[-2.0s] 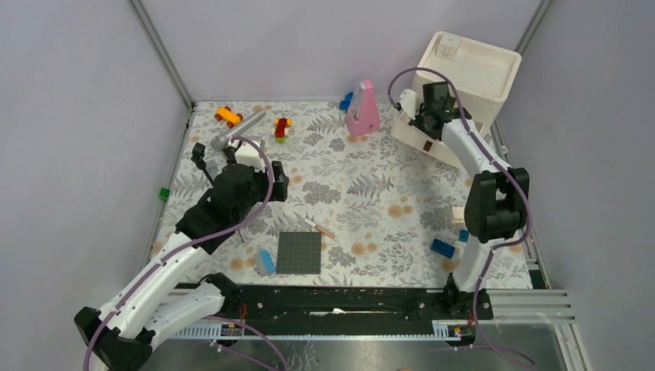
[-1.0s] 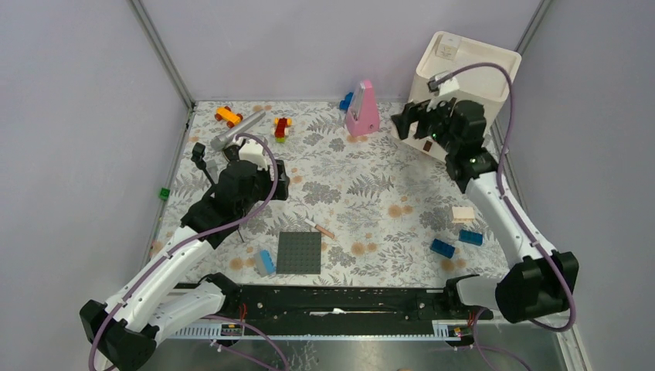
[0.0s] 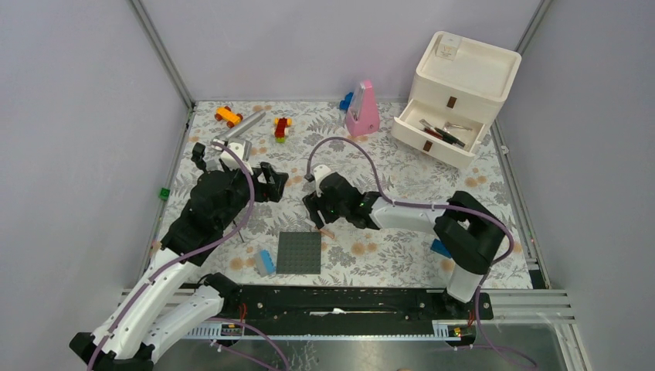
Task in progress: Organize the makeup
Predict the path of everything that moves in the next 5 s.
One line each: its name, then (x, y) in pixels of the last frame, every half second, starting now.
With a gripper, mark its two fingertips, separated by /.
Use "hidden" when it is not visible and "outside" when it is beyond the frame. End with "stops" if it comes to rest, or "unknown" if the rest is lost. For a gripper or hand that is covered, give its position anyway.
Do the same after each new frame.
slim peach makeup tube with white cap: (319, 228) (319, 228) hidden hidden hidden hidden hidden (431, 130) (431, 130) hidden hidden
robot's left gripper: (262, 169)/(287, 174) (262, 169)/(287, 174) (266, 170)/(291, 175) (278, 171)/(302, 175) (273, 170)/(298, 175) (275, 172)/(299, 177) (274, 173)/(299, 177) (272, 172)/(296, 176) stops
robot's right gripper: (312, 217)/(327, 205) (316, 225)/(330, 212) (317, 223)/(324, 217) (319, 221)/(320, 220) (363, 190)/(364, 189) (422, 122)/(423, 121) (437, 116)/(438, 114) (436, 114)/(444, 103) (409, 128)/(429, 129) (405, 151)/(426, 160) (417, 145)/(433, 155)

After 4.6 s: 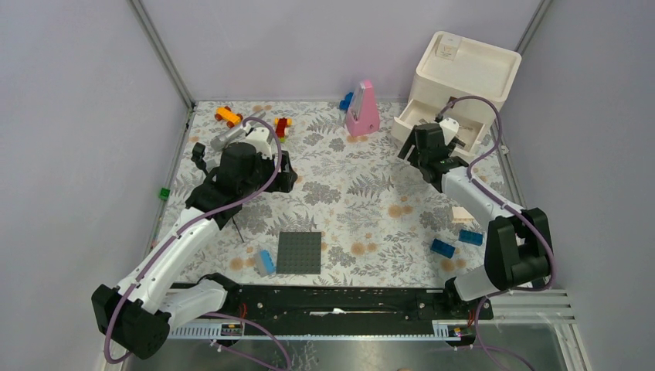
cream three-drawer organizer: (458, 97) (458, 97) (462, 96) (474, 91) (477, 90) (478, 90) (479, 90) (478, 89) (476, 84) stops
slim peach makeup tube with white cap: hidden hidden hidden hidden hidden hidden (470, 125) (468, 122) (461, 110) stops
robot's right gripper: (407, 150)/(428, 160) (419, 144)/(431, 152) (435, 147)/(435, 147) (468, 140)/(468, 140) (476, 139)/(476, 139) (498, 148)/(498, 148) (504, 148)/(504, 148) (502, 145)/(502, 145) (486, 110)/(486, 110) (476, 104)/(482, 109) (484, 103)/(493, 108)

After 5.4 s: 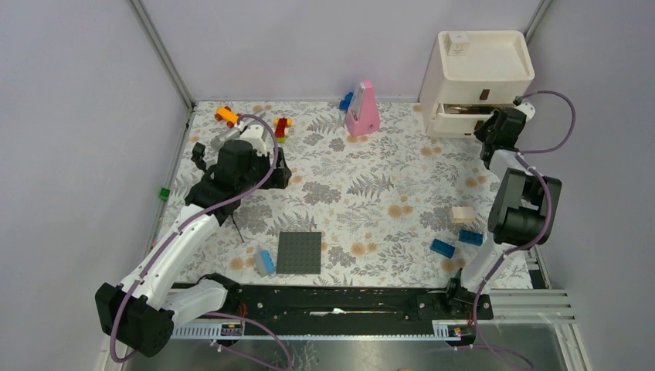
robot's right gripper: (482, 126)/(482, 126) (472, 112)/(472, 112) (464, 123)/(470, 129) (464, 126)/(472, 134) (465, 128)/(466, 130) (471, 141)/(471, 141) (471, 127)/(480, 132) (464, 132)/(474, 138) (465, 126)/(471, 130) stops

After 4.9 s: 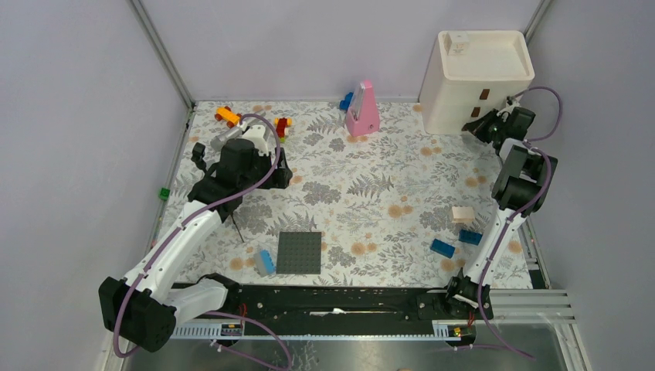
cream three-drawer organizer: (476, 82) (476, 90) (476, 94) stops
black square compact: hidden hidden hidden hidden (233, 154) (233, 154) (233, 154) (238, 156) (246, 160) (254, 163) (297, 185)
robot's left gripper: (268, 172)/(291, 173) (268, 172)/(291, 173) (268, 172)/(291, 173) (262, 170)/(290, 169) (254, 135)/(281, 123) (229, 150)/(249, 135) (224, 158)/(243, 144) (225, 163)/(244, 149) (225, 162)/(242, 149) (231, 162)/(246, 151) (280, 188)/(298, 181)
robot's right gripper: (466, 126)/(466, 126) (475, 146)/(475, 146) (479, 168)/(482, 171) (474, 149)/(486, 161) (456, 151)/(471, 163) (451, 153)/(467, 164) stops

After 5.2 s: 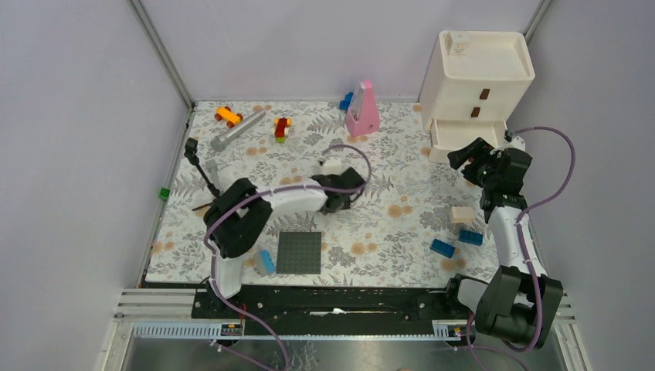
black square compact: (333, 204) (363, 219) (363, 219) (363, 219) (364, 220) (364, 221) (364, 221) hidden hidden (453, 139) (454, 141)
robot's left gripper: (317, 204)/(337, 202) (347, 213)/(375, 217) (335, 176)/(364, 187) (292, 177)/(324, 191) (282, 175)/(315, 184) (274, 174)/(307, 180) (270, 172)/(303, 178) (268, 172)/(301, 176) stops
robot's right gripper: (450, 154)/(466, 164) (451, 156)/(468, 168) (386, 167)/(409, 176) (356, 191)/(382, 201) (356, 204)/(380, 215) (357, 214)/(379, 223) (366, 210)/(385, 216) (426, 138)/(447, 143) (442, 128)/(462, 127) (447, 136)/(466, 135) (446, 134)/(470, 134)

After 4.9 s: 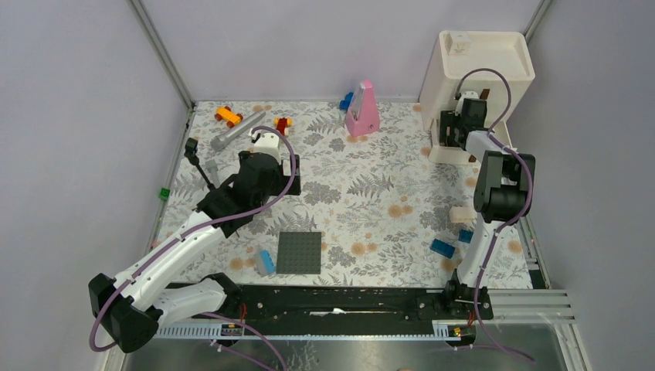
cream three-drawer organizer: (476, 95) (476, 95) (476, 95) (476, 94) (476, 89) (476, 84) stops
robot's left gripper: (265, 172)/(298, 175) (265, 172)/(297, 174) (263, 172)/(296, 174) (263, 171)/(296, 174) (263, 172)/(295, 174) (262, 171)/(294, 173) (261, 171)/(293, 173) (256, 170)/(289, 170) stops
robot's right gripper: (446, 135)/(469, 134) (459, 112)/(483, 119) (487, 162)/(496, 176) (481, 167)/(481, 167) (475, 142)/(475, 142) (470, 128)/(470, 128) (474, 135)/(474, 137) (454, 161)/(463, 173) (412, 177)/(437, 188) (434, 190)/(463, 201) (434, 194)/(463, 202)

